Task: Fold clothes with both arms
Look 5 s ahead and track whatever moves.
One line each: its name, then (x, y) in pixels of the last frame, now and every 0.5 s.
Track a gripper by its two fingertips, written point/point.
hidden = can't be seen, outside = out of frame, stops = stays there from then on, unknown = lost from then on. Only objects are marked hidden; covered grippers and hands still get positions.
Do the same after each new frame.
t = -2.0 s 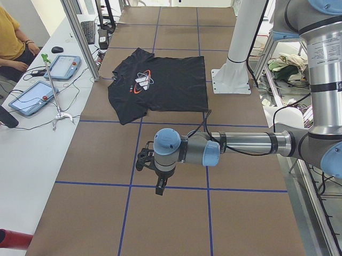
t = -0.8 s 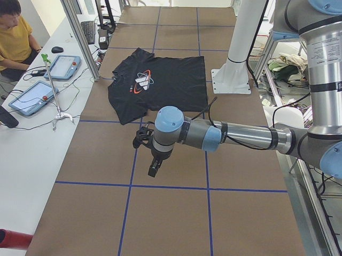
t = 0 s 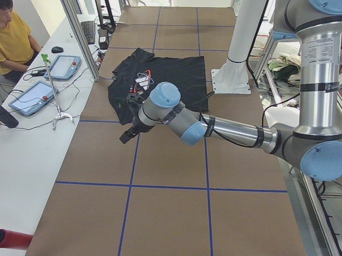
left gripper: (120, 139)/(124, 143) (112, 127)/(116, 130) (107, 117)/(111, 120) (109, 113)/(112, 116) (111, 109)/(114, 112) stops
right gripper: outside outside (153, 10)/(156, 10) (146, 25)/(148, 25) (138, 40)/(141, 40) (137, 46)/(140, 46) (137, 50)/(140, 49) (137, 49)/(140, 49) (137, 48)/(139, 48) (136, 48)/(138, 48) (134, 50)/(136, 50)

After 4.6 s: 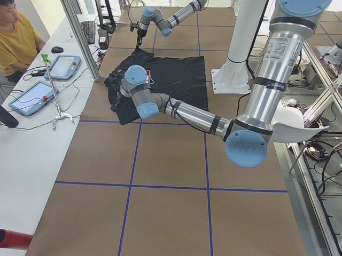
left gripper: (111, 109)/(114, 112) (111, 109)/(114, 112) (111, 109)/(114, 112) (111, 109)/(114, 112) (111, 110)/(115, 113) (112, 110)/(115, 113) (113, 111)/(116, 114) (114, 117)/(117, 120) (116, 123)/(119, 126) (118, 126)/(122, 128) (119, 126)/(123, 128)
right gripper: (136, 47)/(138, 47) (133, 51)/(135, 51) (131, 55)/(133, 55) (131, 61)/(133, 61) (131, 63)/(133, 63) (131, 61)/(133, 60) (131, 58)/(134, 58) (138, 46)/(140, 45) (145, 32)/(147, 32) (148, 27)/(150, 27) (148, 26)/(151, 26)

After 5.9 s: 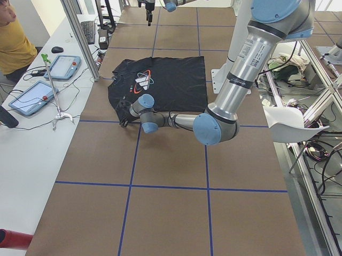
left gripper: (121, 124)/(124, 127) (122, 121)/(123, 122) (122, 111)/(123, 112) (125, 99)/(127, 101) (129, 88)/(130, 89) (131, 84)/(133, 85) (132, 86)/(135, 88) (144, 91)/(148, 92) (158, 96)/(163, 97) (173, 101)/(177, 103) (191, 107)/(195, 108)
right gripper: (148, 26)/(151, 26) (148, 26)/(150, 26) (148, 26)/(150, 26) (148, 26)/(150, 26) (148, 26)/(150, 26) (147, 26)/(150, 26) (147, 27)/(150, 26) (158, 32)/(160, 31) (170, 38)/(173, 38) (183, 44)/(186, 44) (188, 47)/(191, 46)

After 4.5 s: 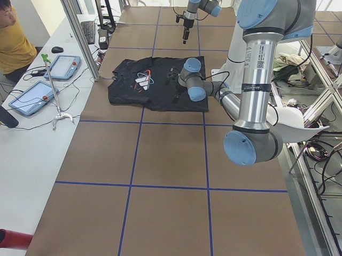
left gripper: (173, 101)/(177, 102) (190, 107)/(195, 108) (203, 111)/(207, 111) (204, 111)/(208, 111) (205, 111)/(209, 111) (206, 110)/(210, 111) (207, 109)/(210, 110) stops
right gripper: (183, 44)/(185, 44) (188, 47)/(191, 46) (192, 49)/(194, 48) (192, 49)/(194, 48) (192, 49)/(194, 48) (193, 50)/(196, 49) (195, 52)/(198, 51) (198, 54)/(200, 54) (199, 56)/(202, 55) (201, 56)/(204, 56) (202, 56)/(204, 56)

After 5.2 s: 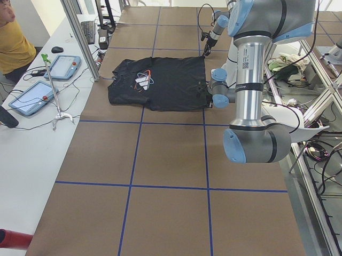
black printed T-shirt: (159, 84) (159, 84) (159, 83) (159, 82) (161, 78) (164, 79) (168, 82) (166, 83) (162, 83) (159, 83) (156, 84)
left gripper: (208, 108)/(209, 108) (208, 106)/(209, 107) (207, 104)/(209, 105) (207, 100)/(209, 101) (207, 88)/(209, 88) (206, 81)/(208, 81) (204, 79)/(206, 80) (190, 80)/(192, 80) (174, 81)/(176, 82) (154, 84)/(155, 84) (136, 90)/(138, 91)
right gripper: (203, 56)/(205, 56) (202, 54)/(204, 54) (201, 53)/(203, 53) (201, 50)/(203, 50) (205, 42)/(206, 42) (205, 38)/(206, 38) (202, 38)/(204, 38) (191, 38)/(192, 38) (177, 38)/(179, 38) (165, 38)/(166, 38) (155, 42)/(157, 42)

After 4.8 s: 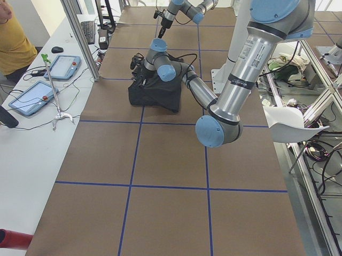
black printed T-shirt: (157, 84) (156, 84) (155, 85) (155, 86) (154, 86) (154, 86) (154, 86) (154, 86) (154, 86) (153, 87) (151, 88)
left gripper: (141, 85)/(142, 86) (131, 96)/(133, 96) (130, 97)/(132, 98) (129, 97)/(133, 98) (131, 97)/(134, 98) (147, 101)/(150, 102) (157, 107)/(161, 109) (166, 112)/(169, 114) (169, 112)/(172, 113) (165, 112)/(167, 113) (156, 113)/(158, 115)
right gripper: (158, 39)/(160, 39) (151, 47)/(153, 47) stops

